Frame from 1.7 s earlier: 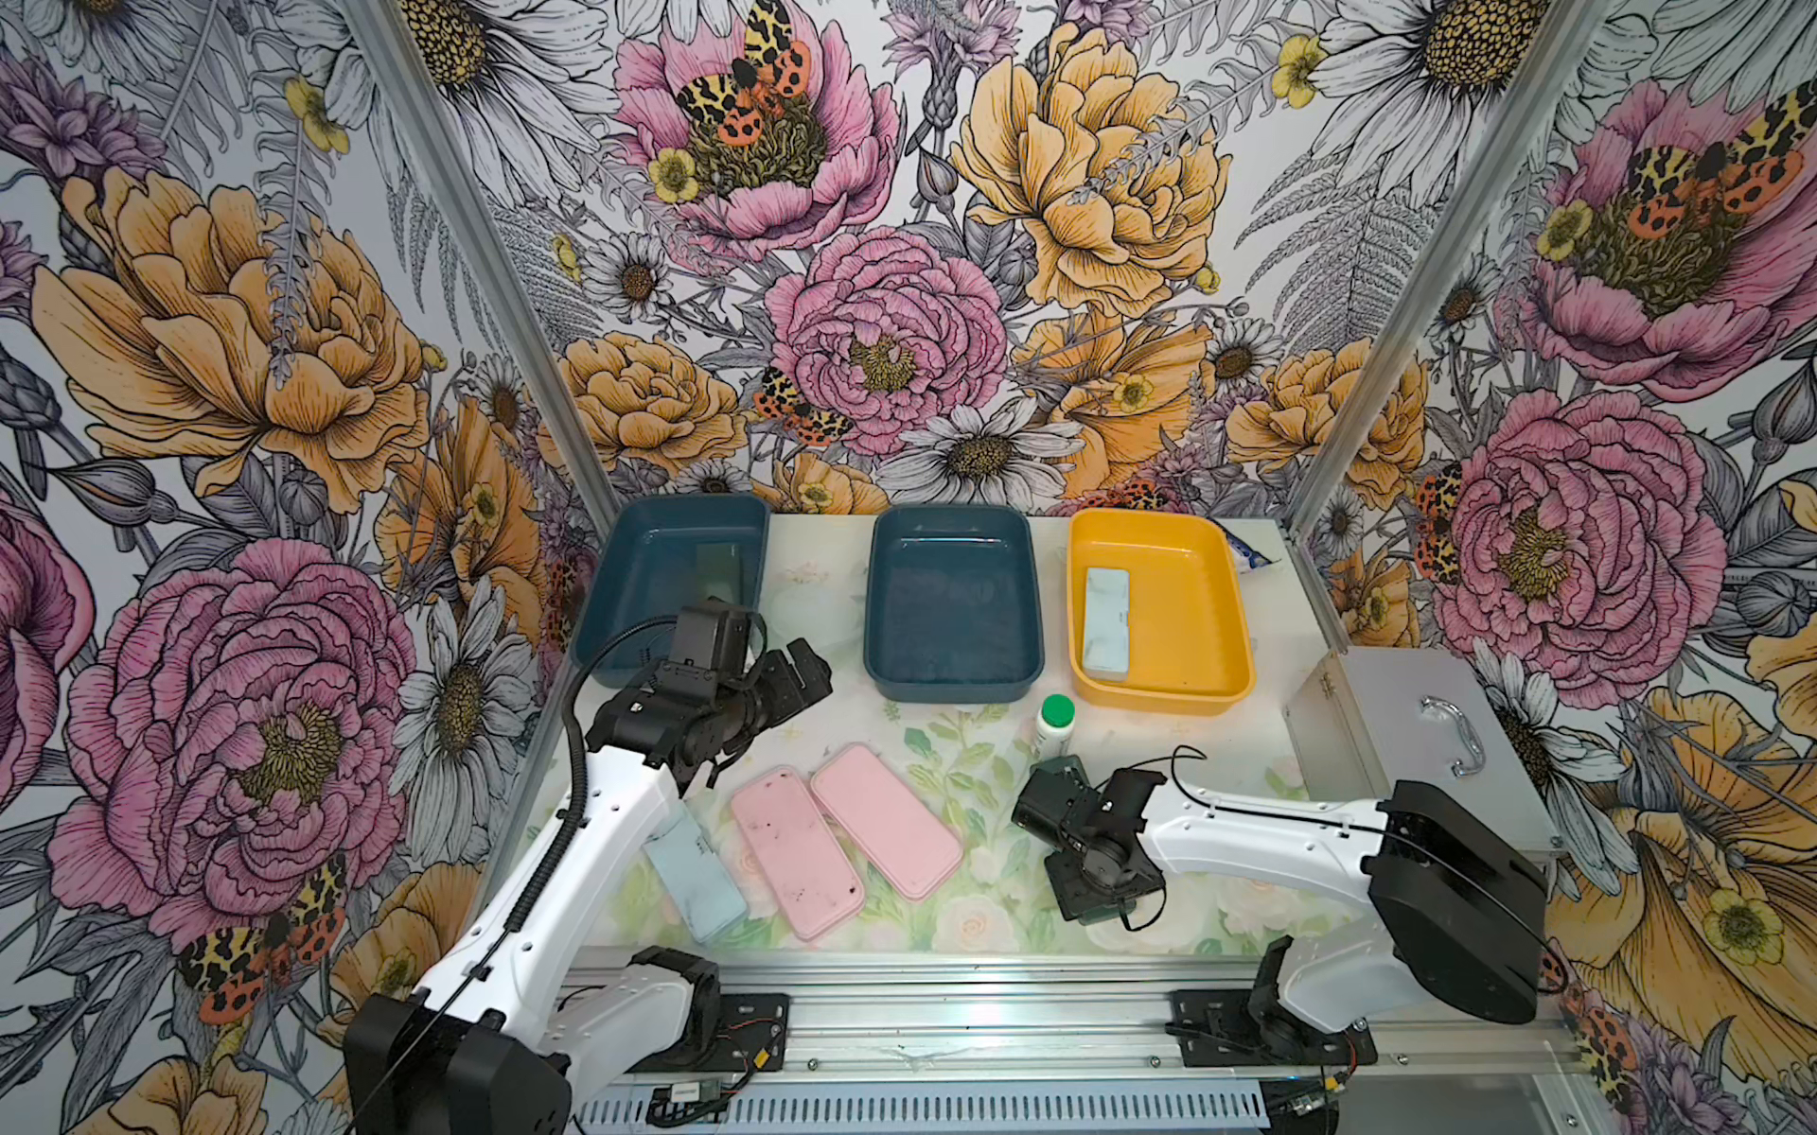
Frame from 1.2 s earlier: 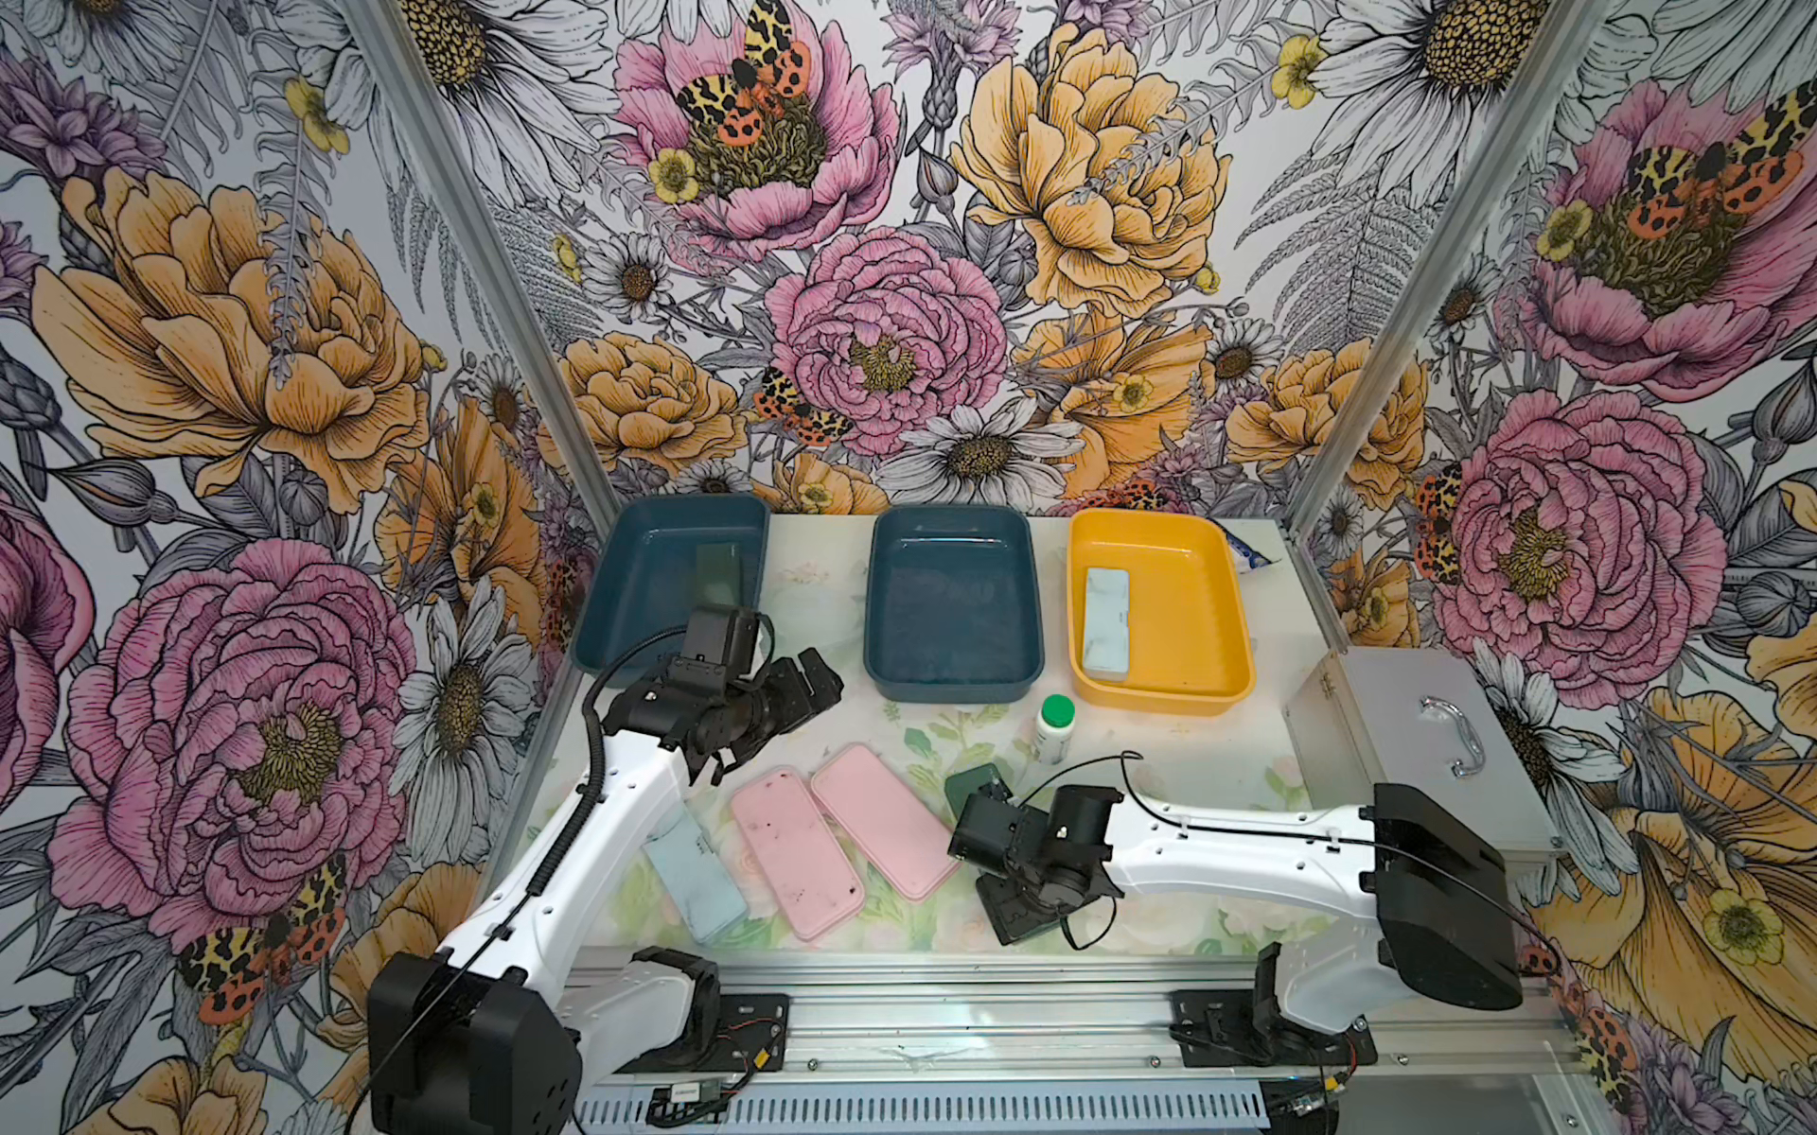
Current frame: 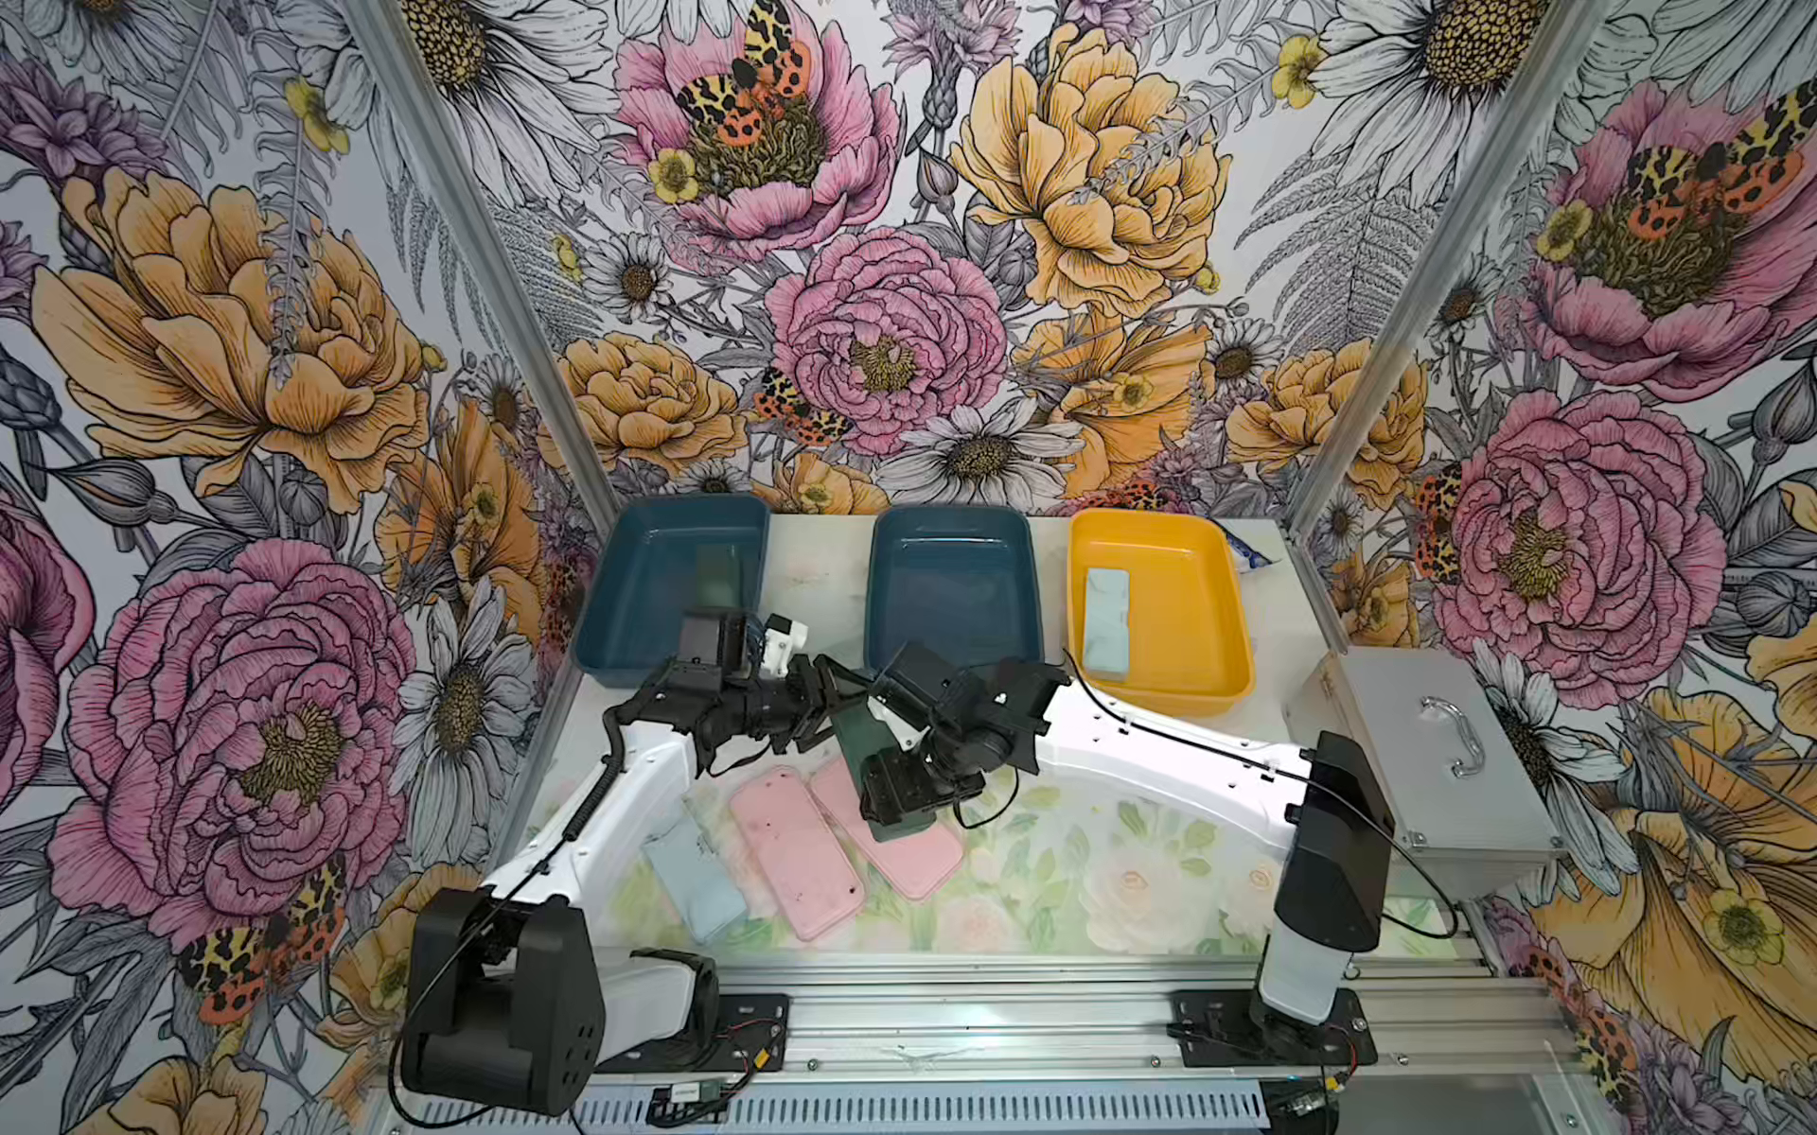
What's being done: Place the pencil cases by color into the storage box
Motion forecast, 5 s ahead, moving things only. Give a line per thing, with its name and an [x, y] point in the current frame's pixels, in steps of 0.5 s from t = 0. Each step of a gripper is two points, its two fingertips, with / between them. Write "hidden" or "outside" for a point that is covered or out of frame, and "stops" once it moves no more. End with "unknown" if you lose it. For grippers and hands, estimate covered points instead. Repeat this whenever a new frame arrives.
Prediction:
dark green pencil case: [880, 758] [877, 746] [863, 722] [830, 669] [732, 555] [656, 569] [656, 582] [663, 590] [677, 592] stops
left gripper: [866, 684]/[835, 732] [863, 690]/[840, 721] [847, 669]/[827, 696] [811, 619]/[791, 647] [716, 511]/[697, 534] [649, 513]/[631, 538] [659, 528]/[633, 553] [665, 541]/[637, 568] [673, 550]/[643, 576] [681, 538]/[645, 568] [703, 521]/[667, 556]
right gripper: [869, 817]/[934, 800] [869, 809]/[934, 792] [873, 814]/[932, 801] [884, 825]/[931, 817] [911, 838]/[953, 833] [922, 844]/[961, 841] [894, 834]/[932, 826] [881, 800]/[935, 793] [880, 771]/[955, 765] stops

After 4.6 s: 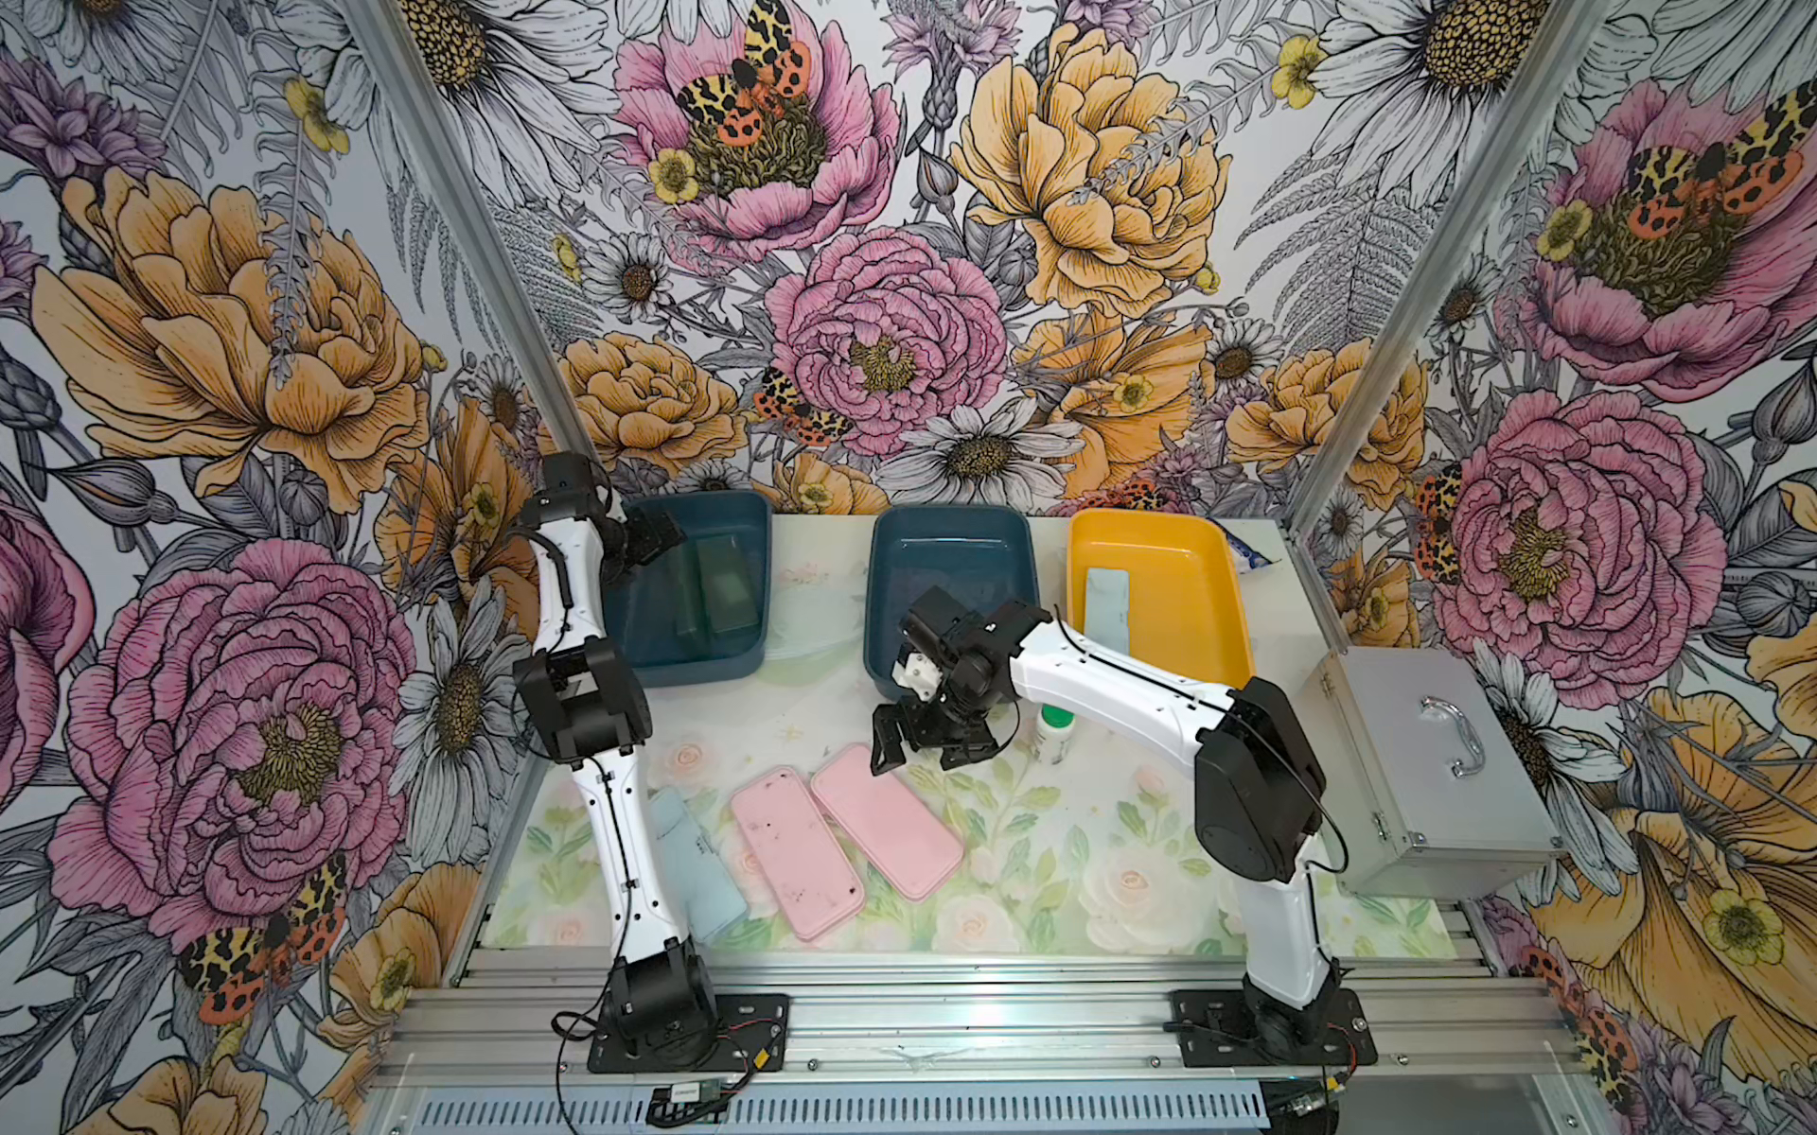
dark green pencil case: [681, 590] [678, 590] [670, 594] [650, 610] stops
plain pink pencil case: [886, 820] [886, 820] [886, 820] [886, 820] [886, 820] [886, 820] [883, 823] [879, 826] [893, 828] [906, 761] [917, 639]
left gripper: [681, 533]/[642, 565] [711, 517]/[676, 553] [726, 514]/[692, 554] [701, 548]/[659, 590] [690, 542]/[648, 585] [688, 577]/[636, 629] [697, 631]/[636, 693] [704, 644]/[644, 706] [707, 647]/[649, 709] [741, 647]/[685, 705] [795, 636]/[774, 686]
right gripper: [875, 769]/[951, 763] [884, 777]/[959, 771] [894, 784]/[968, 779] [906, 789]/[980, 783] [896, 817]/[961, 800] [893, 853]/[954, 825] [886, 879]/[949, 845] [877, 893]/[938, 856] [897, 906]/[957, 863] [911, 838]/[973, 795] [907, 699]/[975, 677]

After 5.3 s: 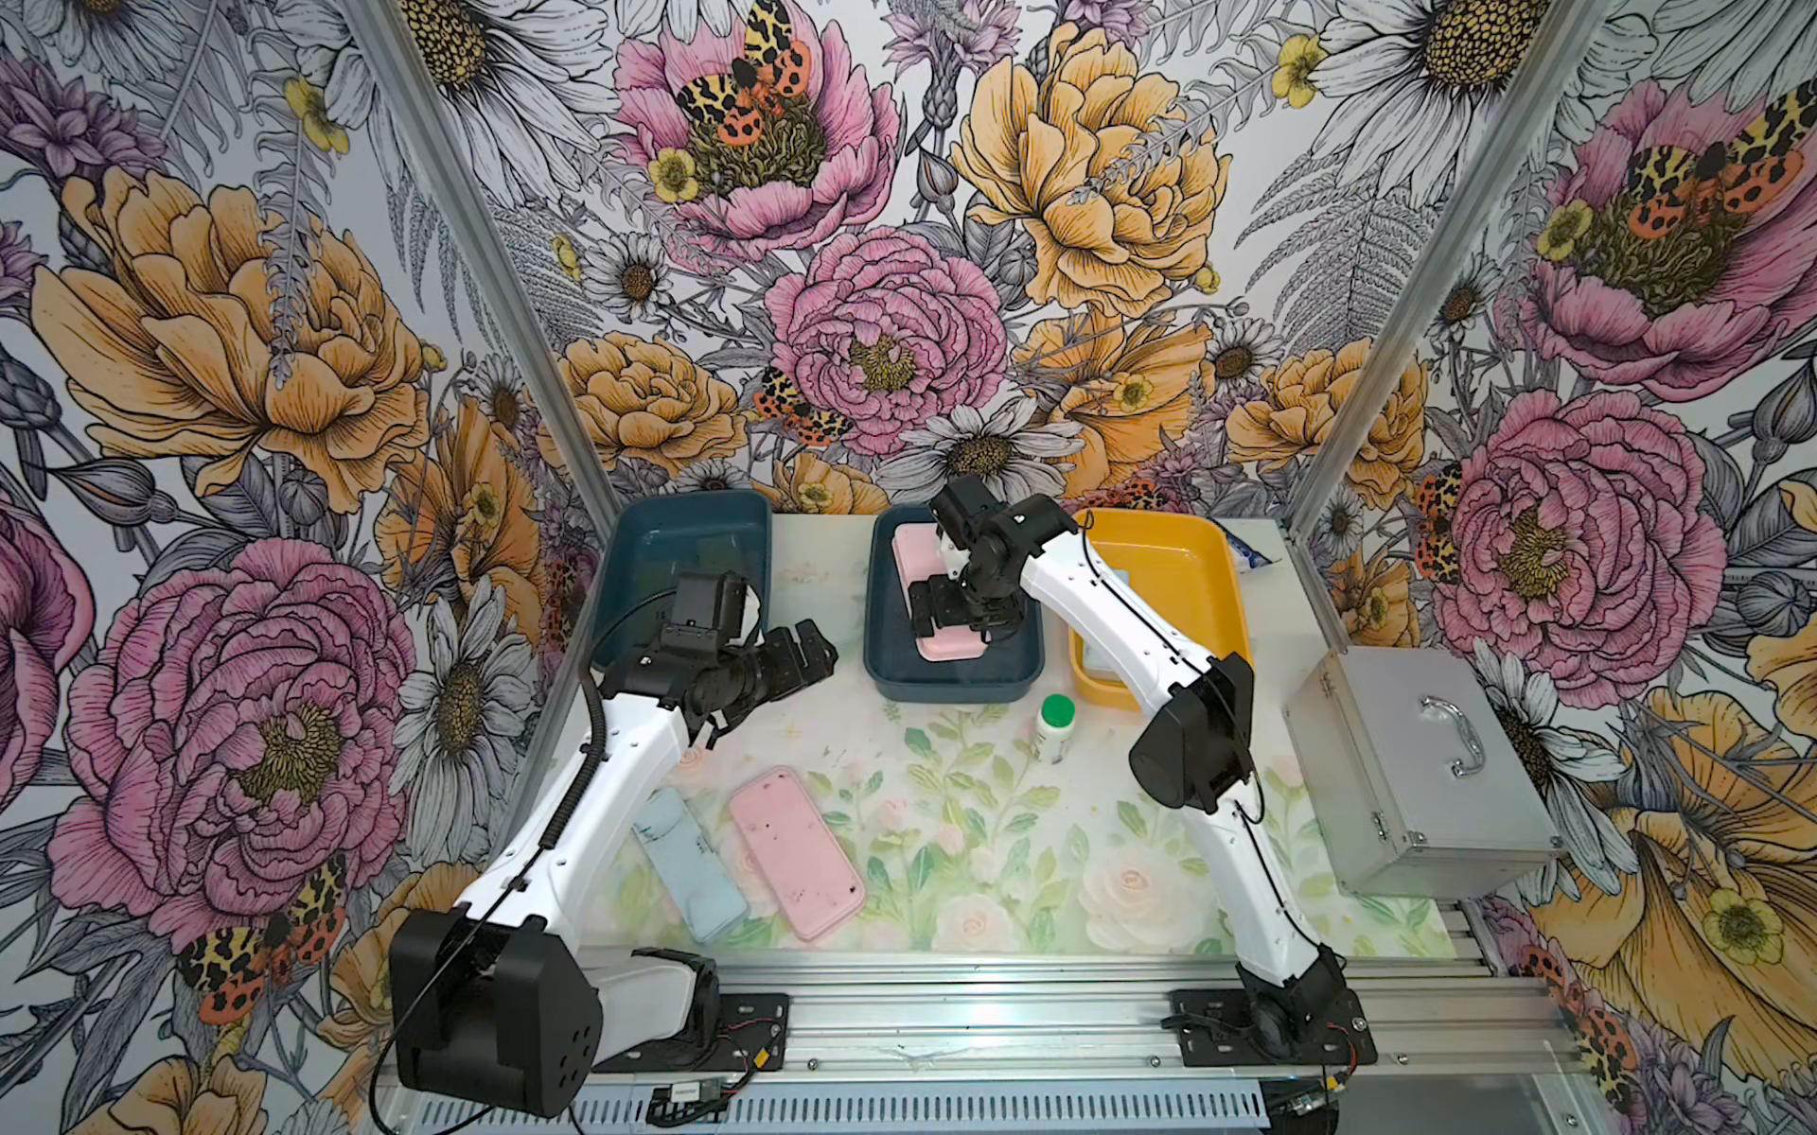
plain pink pencil case: [937, 590] [974, 596] [996, 608] stops
left gripper: [812, 624]/[832, 670] [823, 604]/[843, 650] [831, 600]/[850, 641] [833, 605]/[850, 645] [819, 634]/[836, 676] [802, 684]/[825, 727] [783, 734]/[804, 777] [782, 757]/[802, 800] [793, 753]/[815, 794] [810, 743]/[829, 783] [840, 724]/[852, 767]
right gripper: [914, 633]/[985, 627] [937, 633]/[1008, 633] [957, 630]/[1031, 638] [957, 632]/[1033, 642] [956, 619]/[1026, 634] [936, 698]/[1000, 691] [953, 817]/[1009, 791] [969, 879]/[1023, 859] [979, 888]/[1031, 871] [990, 888]/[1041, 874] [1012, 884]/[1062, 873]

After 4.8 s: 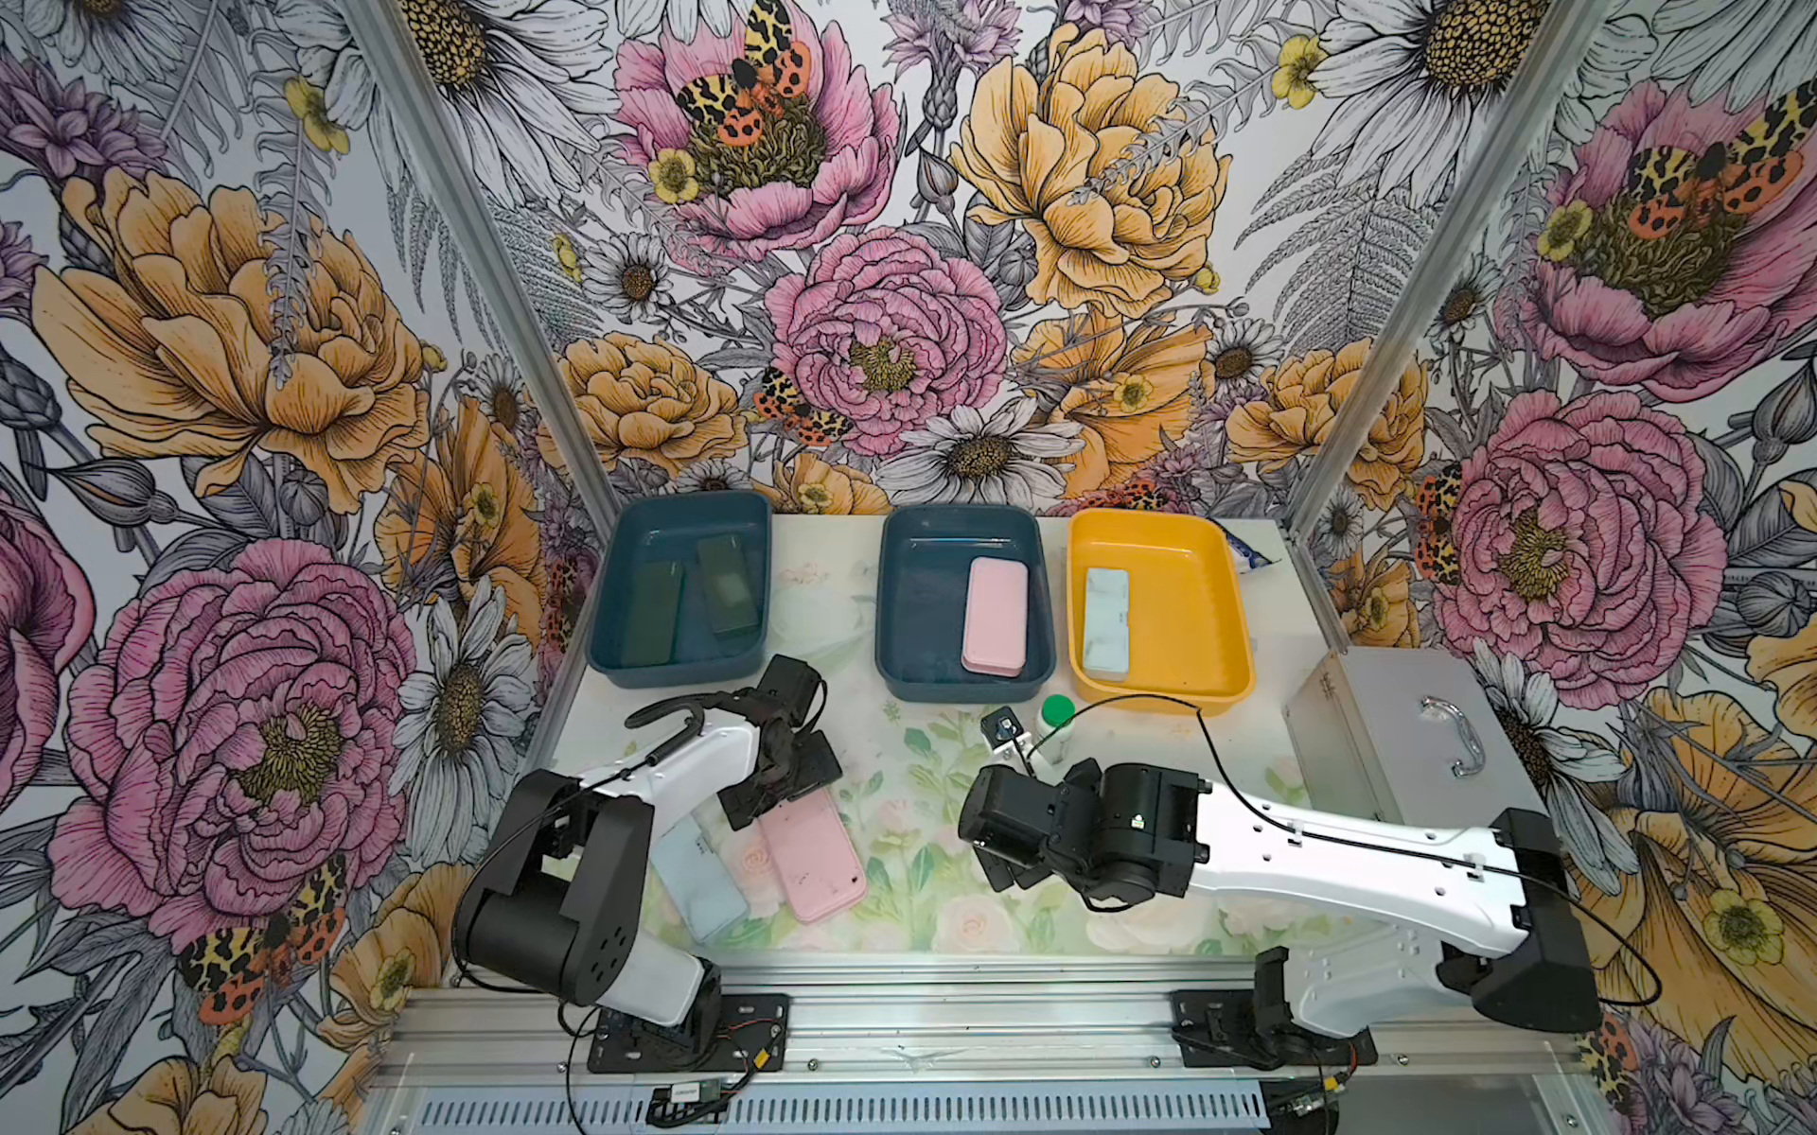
speckled pink pencil case: [806, 837] [835, 809] [856, 726] [902, 626] [899, 599] [911, 601] [933, 604] [926, 618] stops
left gripper: [821, 735]/[837, 775] [869, 707]/[875, 755] [895, 621]/[896, 672] [933, 529]/[934, 574] [922, 514]/[926, 553] [936, 519]/[942, 553] [956, 525]/[961, 559] [951, 541]/[954, 575] [945, 550]/[945, 584] stops
right gripper: [994, 888]/[1045, 874] [1039, 877]/[1087, 871] [1072, 886]/[1120, 885] [1086, 890]/[1134, 891] [1094, 886]/[1143, 890] [1101, 877]/[1149, 883] [1109, 879]/[1155, 885] stops

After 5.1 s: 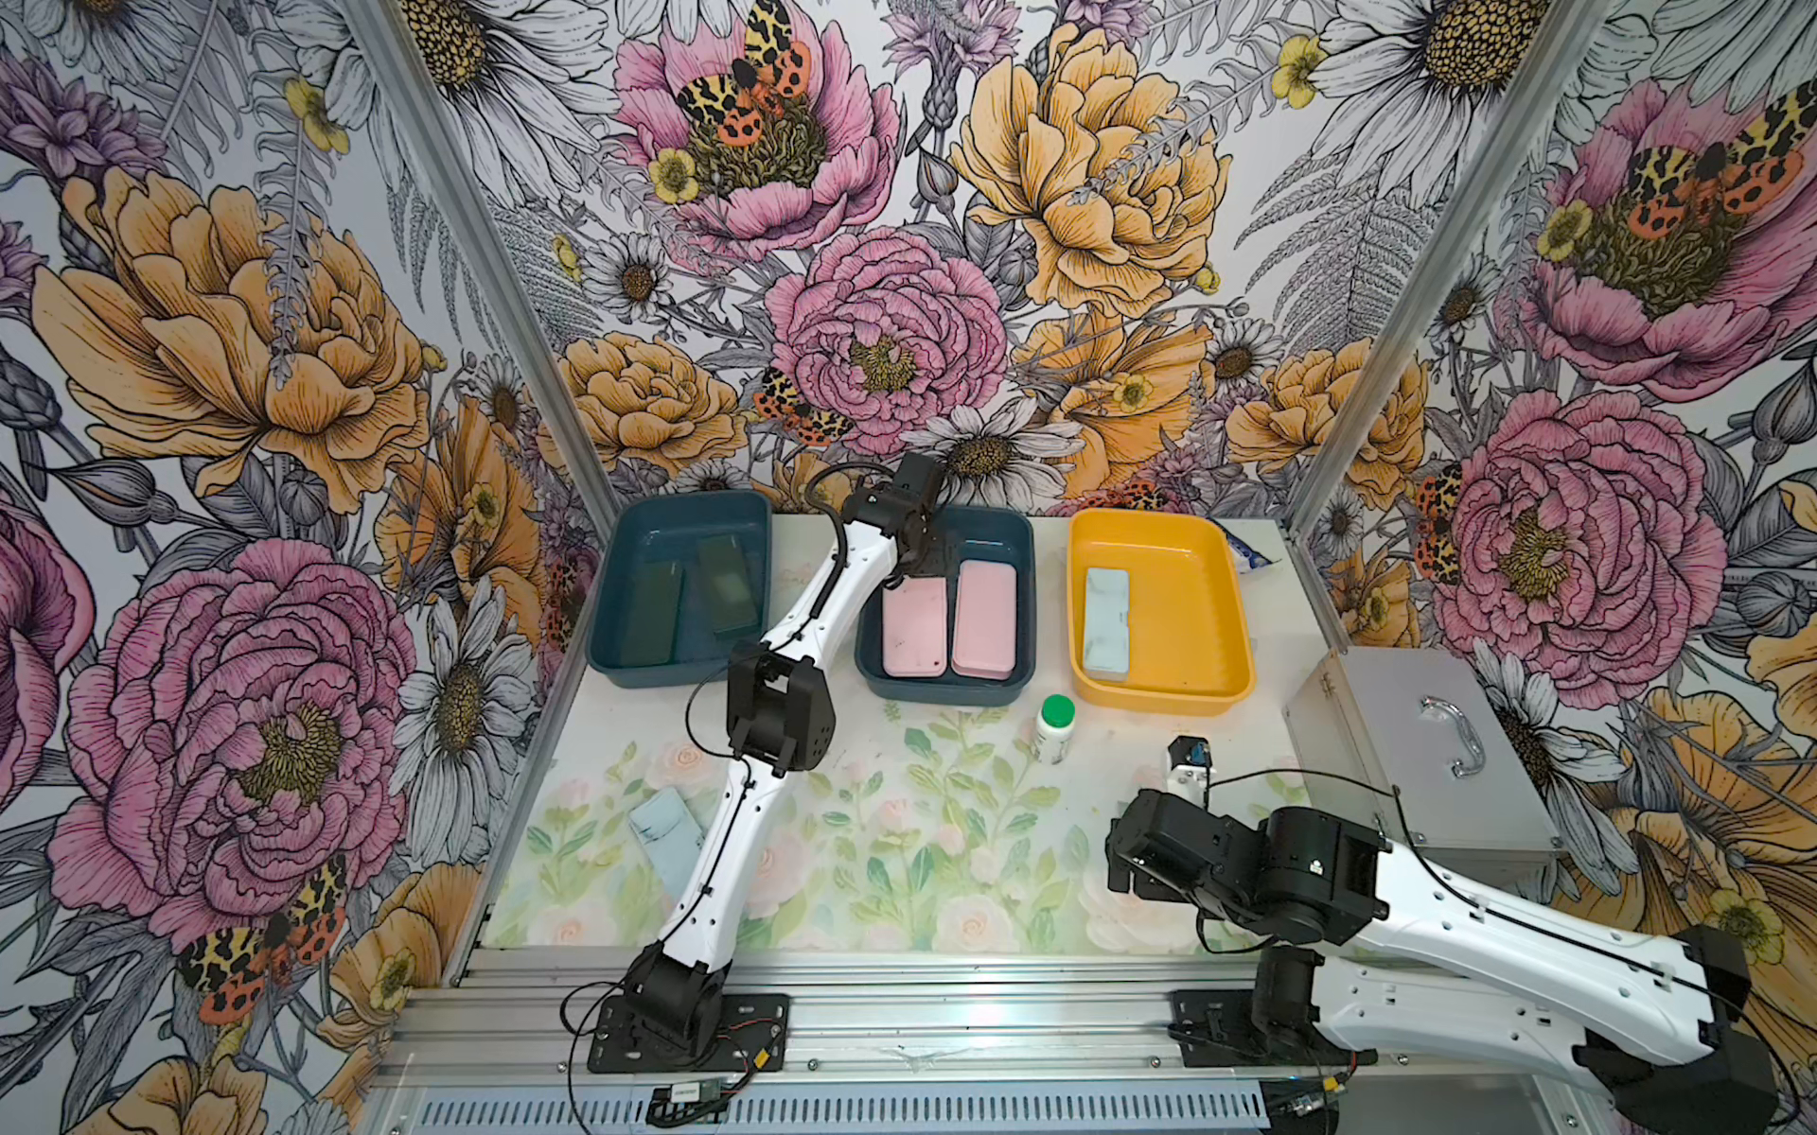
light blue pencil case: [690, 865] [690, 865] [690, 865] [690, 865] [690, 865] [690, 865] [690, 865] [690, 865] [693, 866] [701, 868] [728, 853]
left gripper: [940, 542]/[940, 576] [965, 542]/[968, 576] [974, 539]/[975, 575] [982, 536]/[982, 573] [891, 600]/[869, 640] [764, 686]/[713, 731] [719, 718]/[654, 779] [720, 743]/[644, 813] [721, 760]/[646, 832] [728, 779]/[655, 846] [728, 782]/[671, 842]
right gripper: [1113, 891]/[1158, 899] [1119, 891]/[1164, 902] [1123, 895]/[1168, 907] [1127, 899]/[1173, 911] [1078, 899]/[1120, 922] [1005, 899]/[1041, 939] [940, 900]/[977, 946] [941, 903]/[978, 952] [953, 906]/[990, 957] [973, 907]/[1010, 959] [979, 902]/[1016, 953]

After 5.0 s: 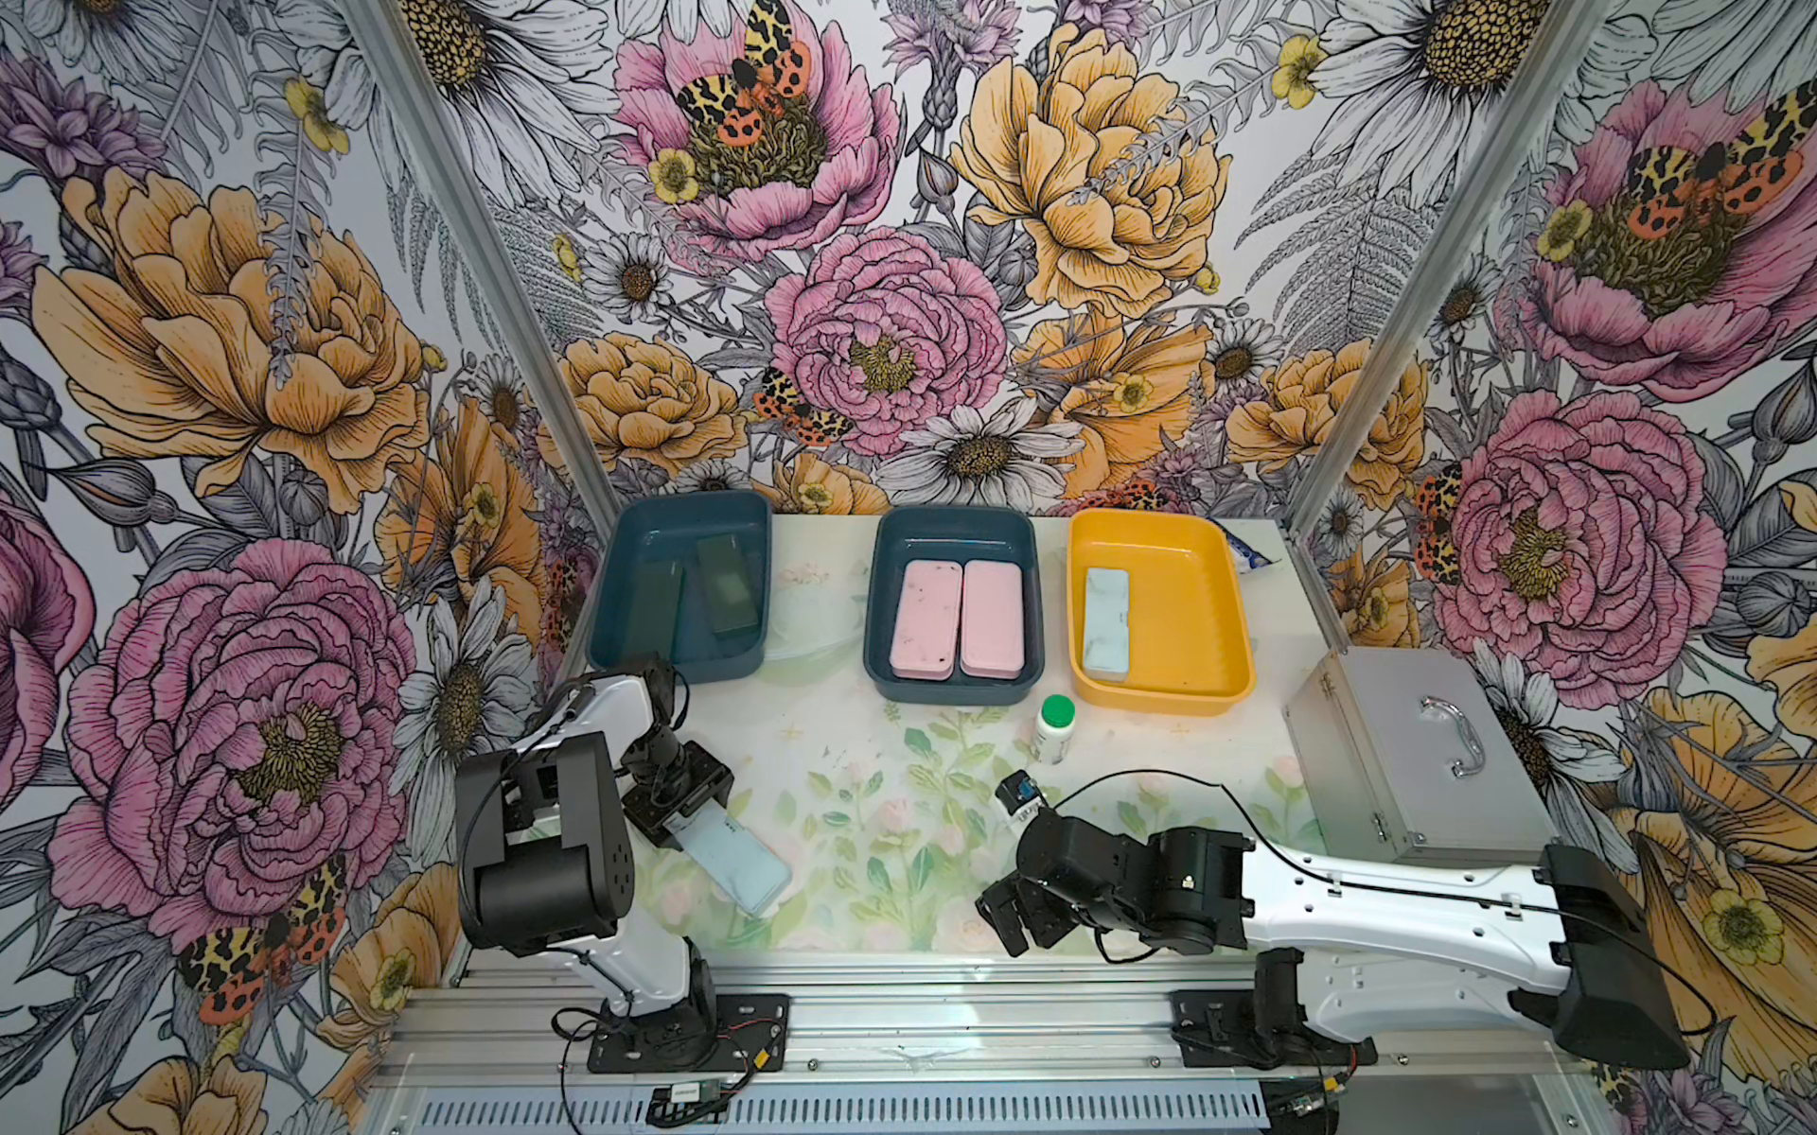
light blue pencil case: [727, 854] [747, 843] [829, 816] [874, 785] [880, 791] [881, 794] [883, 797] [875, 803] [888, 806] [973, 651] [1084, 586]
left gripper: [727, 783]/[670, 843] [741, 772]/[684, 831] [823, 745]/[769, 797] [866, 720]/[818, 765] [874, 723]/[823, 771] [875, 725]/[826, 773] [875, 726]/[829, 775] [864, 716]/[818, 777] [813, 673]/[767, 738] [838, 619]/[839, 669] [911, 606]/[923, 652]
right gripper: [980, 902]/[1016, 953] [977, 897]/[1014, 948] [910, 849]/[960, 884] [890, 838]/[944, 850] [883, 821]/[935, 830] [883, 819]/[934, 825] [883, 817]/[934, 820] [878, 828]/[929, 828] [901, 842]/[950, 836] [978, 690]/[1024, 689] [1076, 618]/[1122, 622]

